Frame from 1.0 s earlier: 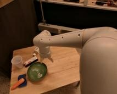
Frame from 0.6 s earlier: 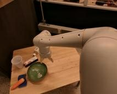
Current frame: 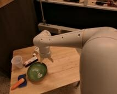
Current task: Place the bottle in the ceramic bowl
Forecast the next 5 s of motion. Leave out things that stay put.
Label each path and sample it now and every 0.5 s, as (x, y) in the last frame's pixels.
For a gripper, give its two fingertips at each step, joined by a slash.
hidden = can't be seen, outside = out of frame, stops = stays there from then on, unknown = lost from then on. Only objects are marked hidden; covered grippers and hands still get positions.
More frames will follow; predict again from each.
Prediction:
robot's right gripper: (41, 62)/(53, 61) (41, 62)/(53, 61) (41, 62)/(53, 61) (41, 60)/(52, 59) (44, 49)/(54, 50) (43, 42)/(52, 44) (36, 40)/(45, 42) (35, 43)/(43, 45) (34, 46)/(42, 47) (34, 48)/(42, 49) (36, 49)/(41, 50)

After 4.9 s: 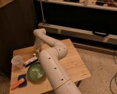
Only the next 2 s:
clear bottle with white cap: (37, 49) (39, 48) (42, 52) (37, 65) (37, 73)
robot's right gripper: (35, 49)/(41, 50) (39, 47)/(40, 47) (41, 52)/(42, 52) (36, 64)/(37, 63) (34, 73)/(39, 71)

